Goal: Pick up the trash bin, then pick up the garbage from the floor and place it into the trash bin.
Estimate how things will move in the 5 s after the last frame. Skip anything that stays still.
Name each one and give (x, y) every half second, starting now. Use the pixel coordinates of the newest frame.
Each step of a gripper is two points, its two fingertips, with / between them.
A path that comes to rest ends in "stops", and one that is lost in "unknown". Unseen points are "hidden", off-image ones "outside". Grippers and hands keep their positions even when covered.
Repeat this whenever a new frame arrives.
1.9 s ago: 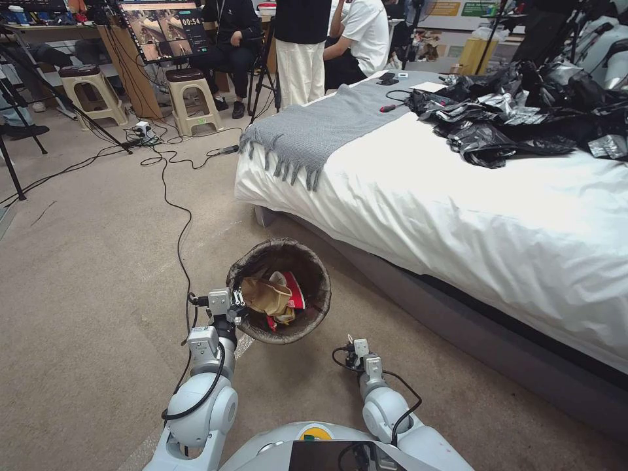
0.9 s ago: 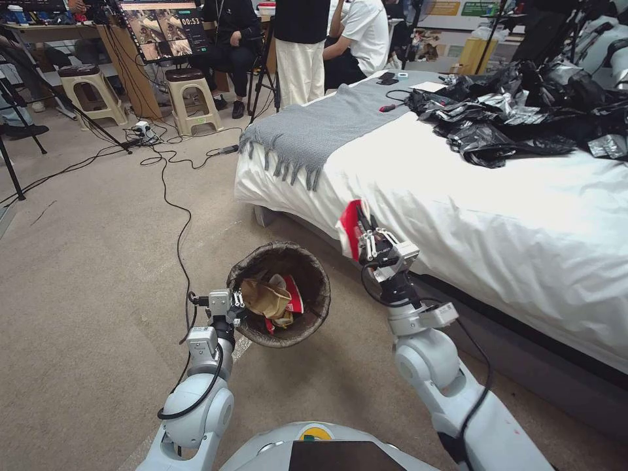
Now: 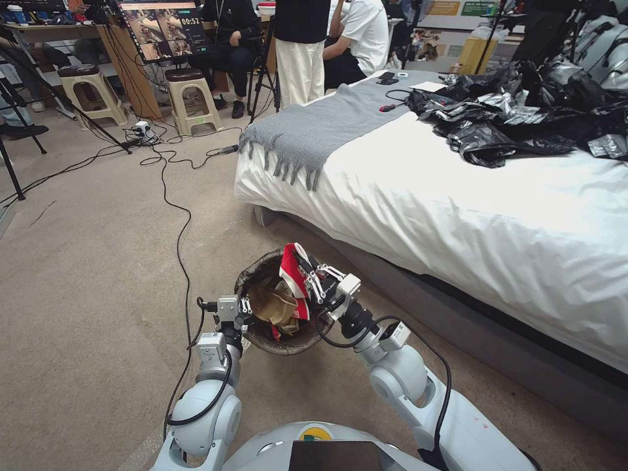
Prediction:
trash bin with black liner: (286, 301) (286, 300) (286, 302) (286, 303) (285, 304) (284, 310) (283, 318) (283, 316) (282, 313) (278, 311) (276, 306)
flattened red paper cup: (293, 273) (292, 286) (290, 317) (289, 330) (289, 331) (287, 338) (286, 347) (287, 345) (285, 341) (282, 339) (280, 335)
robot's left gripper: (246, 283)/(247, 283) (247, 282)/(248, 282) (247, 283)/(248, 283) (247, 284)/(248, 284) (245, 284)/(246, 284) (243, 293)/(244, 293) (243, 299)/(244, 299) (244, 299)/(244, 299) (242, 297)/(243, 297) (237, 294)/(238, 293) (234, 290)/(235, 289)
robot's right gripper: (297, 252)/(296, 253) (294, 262)/(286, 268) (303, 257)/(277, 278) (338, 221)/(299, 245) (405, 210)/(359, 222) (406, 232)/(362, 239) (407, 233)/(363, 240) (410, 234)/(366, 240) (411, 234)/(367, 240) (409, 239)/(366, 245) (409, 239)/(365, 246)

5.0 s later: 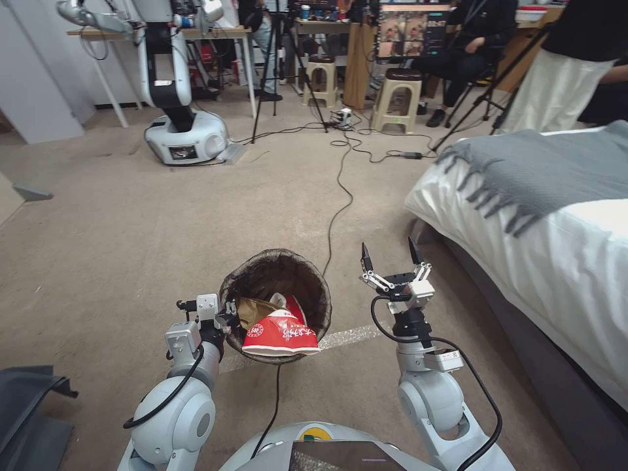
trash bin with black liner: (276, 306) (263, 303) (249, 303) (238, 317) (240, 320) stops
flattened red paper cup: (280, 335) (269, 330) (257, 328) (248, 334) stops
robot's left gripper: (234, 290)/(235, 289) (231, 287)/(232, 286) (218, 291)/(218, 291) (197, 303)/(198, 303) (204, 321)/(204, 321) (205, 328)/(213, 324) (196, 329)/(223, 316) (191, 330)/(227, 313) (186, 318)/(223, 302) (164, 274)/(209, 264) (186, 276)/(232, 274)
robot's right gripper: (409, 239)/(365, 246) (407, 241)/(364, 248) (406, 243)/(363, 250) (405, 246)/(363, 253) (403, 251)/(361, 258) (403, 253)/(361, 261) (401, 255)/(359, 263) (401, 255)/(359, 264) (398, 257)/(356, 265) (409, 257)/(367, 261) (411, 260)/(368, 262)

